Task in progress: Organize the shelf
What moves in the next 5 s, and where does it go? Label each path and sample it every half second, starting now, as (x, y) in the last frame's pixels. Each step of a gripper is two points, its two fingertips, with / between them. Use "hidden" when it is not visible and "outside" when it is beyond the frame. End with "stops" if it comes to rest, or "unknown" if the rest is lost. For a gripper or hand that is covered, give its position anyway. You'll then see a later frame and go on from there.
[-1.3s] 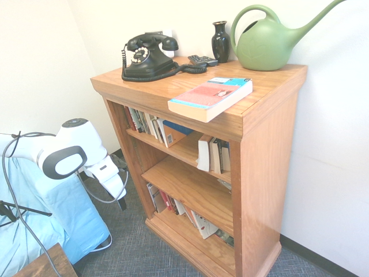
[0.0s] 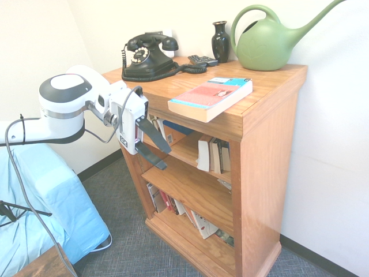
red and blue paperback book: (211, 98) (211, 98) (211, 98) (211, 98) (211, 98) (211, 98) (212, 98) (213, 96) (199, 78) (150, 88) (147, 110)
gripper: (167, 151)/(163, 166) (169, 126)/(170, 151) (170, 113)/(172, 140) (188, 98)/(190, 125) (191, 91)/(194, 119) (193, 93)/(195, 121) (195, 102)/(196, 119) (197, 106)/(197, 112) (184, 95)/(184, 100) (137, 116)/(137, 118) (112, 153)/(112, 153)

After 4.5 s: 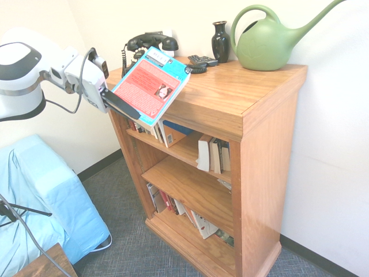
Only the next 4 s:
red and blue paperback book: (150, 88) (147, 110) (144, 132) (141, 154) (149, 152) (158, 150) (166, 146) (171, 141) (175, 138)
gripper: (137, 116)/(137, 118) (112, 153)/(112, 153) (116, 173)/(115, 172) (133, 181)/(131, 179) (145, 177)/(143, 176) (150, 171)/(147, 170) (154, 160)/(151, 159) (159, 152)/(156, 151) (164, 147)/(162, 146)

